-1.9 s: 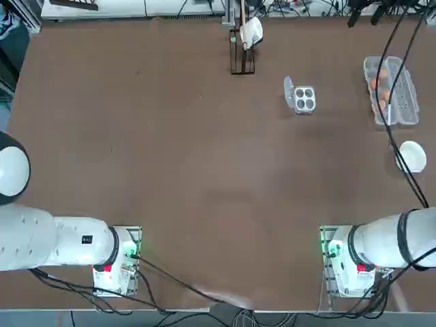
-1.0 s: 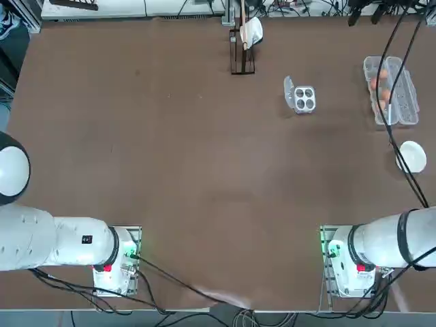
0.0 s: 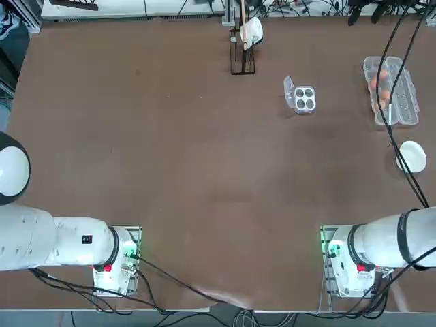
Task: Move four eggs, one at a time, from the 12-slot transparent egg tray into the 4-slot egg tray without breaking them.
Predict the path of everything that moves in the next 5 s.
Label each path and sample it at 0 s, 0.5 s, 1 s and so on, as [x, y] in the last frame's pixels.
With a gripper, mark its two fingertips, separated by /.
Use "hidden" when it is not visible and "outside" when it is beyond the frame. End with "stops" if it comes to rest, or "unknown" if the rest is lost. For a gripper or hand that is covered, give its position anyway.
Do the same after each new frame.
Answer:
right gripper: [350, 25]/[374, 23] [347, 29]/[371, 26] [345, 32]/[368, 29] [343, 35]/[367, 31] [343, 35]/[367, 31] [344, 35]/[368, 31] [345, 35]/[369, 31] [345, 35]/[369, 31] [345, 35]/[369, 31] [350, 29]/[373, 26] [353, 24]/[377, 22]

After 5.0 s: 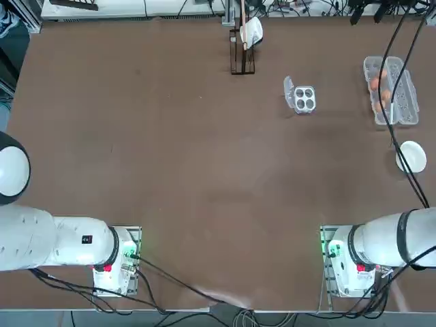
right gripper: [353, 24]/[377, 22] [362, 36]/[383, 29] [377, 53]/[390, 39] [381, 67]/[389, 51] [386, 81]/[389, 64] [389, 95]/[387, 76] [383, 106]/[381, 87] [380, 112]/[378, 94] [379, 114]/[377, 96] stops

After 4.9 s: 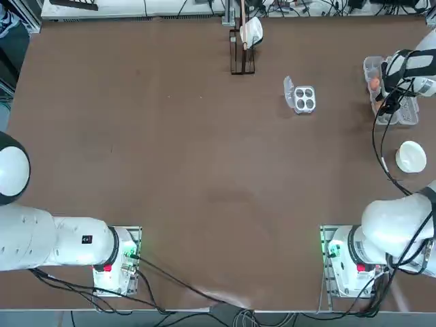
brown egg: [381, 105] [381, 105] [381, 105] [384, 99] [386, 93] [389, 87] [370, 82] [347, 81] [327, 84] [316, 87] [308, 90]
right gripper: [379, 115]/[377, 99] [379, 114]/[377, 100] [379, 114]/[377, 100] [383, 107]/[381, 93] [386, 101]/[385, 87] [389, 94]/[388, 80] [370, 88]/[372, 76] [343, 85]/[349, 76] [322, 87]/[329, 79] [311, 91]/[319, 82] [302, 94]/[311, 85]

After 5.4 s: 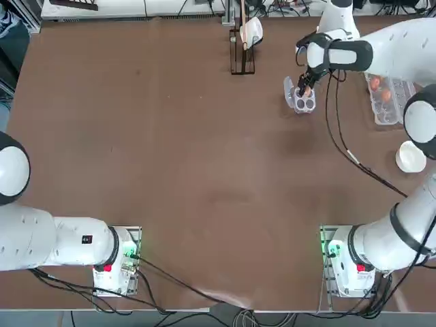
brown egg: [307, 91] [306, 93] [305, 95] [303, 98] [302, 100] stops
right gripper: [300, 95]/[310, 87] [300, 97]/[309, 89] [299, 100]/[308, 91] [299, 102]/[307, 93] [297, 102]/[308, 93] [301, 97]/[315, 87] [323, 87]/[334, 75] [351, 78]/[358, 62] [368, 75]/[370, 58] [373, 81]/[372, 63] [375, 87]/[373, 70]

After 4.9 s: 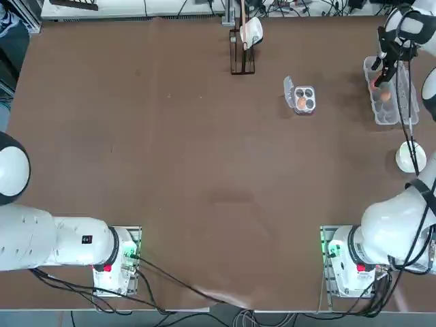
brown egg: [375, 83] [375, 83] [375, 83] [375, 83] [375, 82] [380, 75] [373, 64] [344, 61] [324, 66] [311, 76] [304, 81]
right gripper: [376, 86]/[374, 69] [373, 91]/[370, 75] [374, 91]/[370, 77] [375, 91]/[371, 78] [376, 90]/[372, 77] [382, 82]/[378, 69] [373, 70]/[372, 57] [341, 66]/[345, 55] [319, 70]/[326, 61] [306, 80]/[314, 70] [298, 84]/[308, 76]

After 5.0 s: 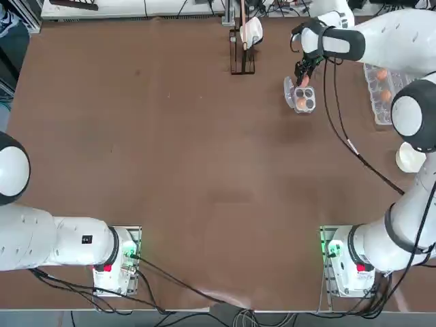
brown egg: [304, 81] [303, 87] [302, 90] stops
right gripper: [298, 84]/[308, 76] [298, 91]/[307, 82] [298, 93]/[307, 84] [298, 94]/[307, 84] [296, 91]/[309, 82] [308, 76]/[323, 67] [337, 65]/[349, 54] [365, 65]/[372, 51] [385, 72]/[384, 55] [388, 85]/[386, 65] [386, 97]/[384, 77]

